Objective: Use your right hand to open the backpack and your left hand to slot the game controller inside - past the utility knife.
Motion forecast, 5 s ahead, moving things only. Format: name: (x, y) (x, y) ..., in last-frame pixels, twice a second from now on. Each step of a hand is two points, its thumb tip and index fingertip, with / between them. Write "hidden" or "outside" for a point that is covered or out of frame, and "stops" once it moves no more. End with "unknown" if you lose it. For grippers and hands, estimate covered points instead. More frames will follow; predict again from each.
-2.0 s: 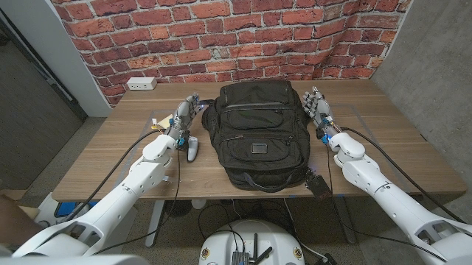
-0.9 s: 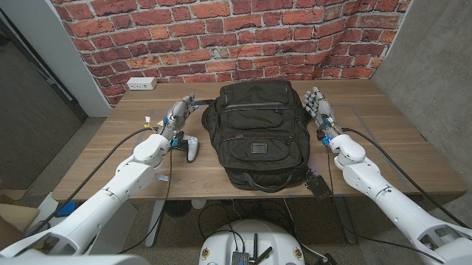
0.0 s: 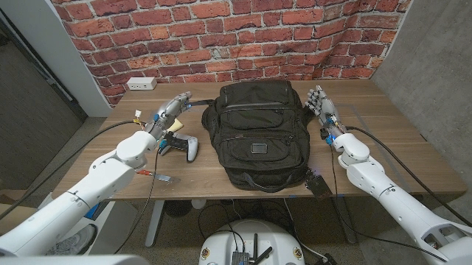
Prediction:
left robot hand: (184, 99)/(190, 92) (184, 99)/(190, 91) (186, 102)/(190, 93) (193, 112)/(192, 99) (193, 120)/(195, 104) (190, 128)/(196, 110) (182, 134)/(194, 113) (178, 141)/(193, 118) (175, 147)/(192, 122) (173, 149)/(190, 124) (175, 151)/(190, 127)

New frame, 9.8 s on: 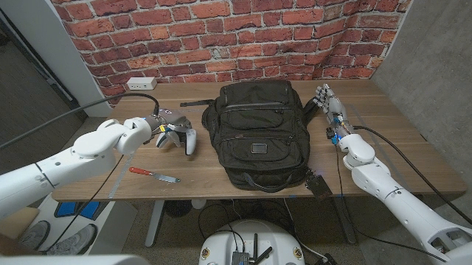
right robot hand: (325, 94)/(325, 85) (326, 95)/(327, 85) (327, 96)/(327, 86) (327, 99)/(329, 88) (324, 102)/(325, 91) (324, 109)/(322, 94) (324, 115)/(324, 101) (323, 121)/(324, 108) (319, 132)/(320, 113) (315, 144)/(316, 121) (311, 152)/(312, 126)

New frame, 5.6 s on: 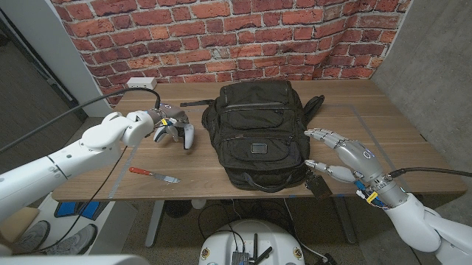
right robot hand: (305, 162)/(305, 132) (303, 167)/(300, 136) (302, 170)/(296, 139) (300, 171)/(293, 142) (298, 171)/(289, 143) (295, 170)/(285, 143) (293, 169)/(282, 144) (291, 166)/(279, 143) (291, 163)/(279, 144) (290, 161)/(279, 147) (289, 158)/(280, 148)

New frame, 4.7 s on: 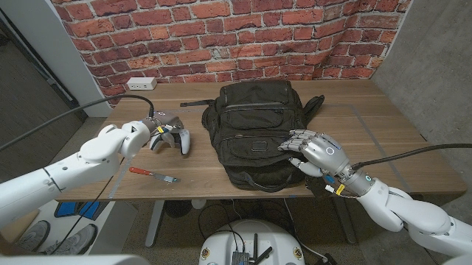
white and black game controller: (171, 139) (171, 140) (172, 141) (173, 142) (174, 144) (174, 145) (177, 147) (179, 148) (180, 149) (183, 148) (186, 147)
left robot hand: (173, 146)/(183, 128) (173, 148)/(183, 129) (174, 149)/(184, 131) (175, 151)/(185, 132) (176, 152)/(185, 132) (177, 154)/(186, 134) (179, 156)/(188, 135) (181, 157)/(190, 136) (183, 158)/(192, 137) (186, 157)/(195, 135) (189, 155)/(197, 134)
right robot hand: (290, 160)/(279, 148) (289, 156)/(280, 148) (290, 150)/(282, 144) (290, 144)/(283, 138) (290, 137)/(284, 132) (291, 130)/(285, 125) (292, 124)/(287, 118) (292, 117)/(289, 112) (292, 110)/(289, 105) (290, 105)/(288, 99) (288, 99)/(288, 92)

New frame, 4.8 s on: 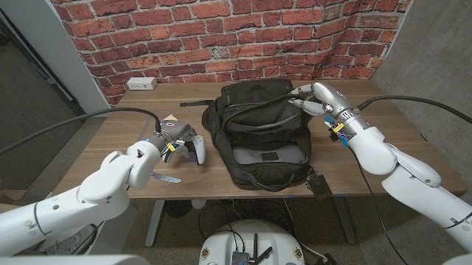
white and black game controller: (184, 147) (188, 146) (191, 146) (195, 145) (202, 148) (208, 149) (215, 150) (222, 151) (230, 150) (238, 150) (246, 149)
left robot hand: (187, 156)/(196, 134) (191, 155)/(199, 133) (194, 153)/(203, 132) (197, 152)/(206, 131) (204, 153)/(212, 133) (211, 154)/(219, 134) (218, 156)/(225, 134) (225, 158)/(231, 135) (233, 158)/(238, 134) (241, 157)/(246, 133) (249, 157)/(253, 132)
right robot hand: (289, 101)/(288, 94) (287, 96)/(287, 89) (285, 92)/(285, 84) (283, 87)/(283, 79) (281, 86)/(281, 79) (279, 86)/(280, 79) (278, 85)/(279, 78) (277, 85)/(278, 78) (277, 83)/(278, 76) (277, 81)/(278, 73) (277, 78)/(279, 71)

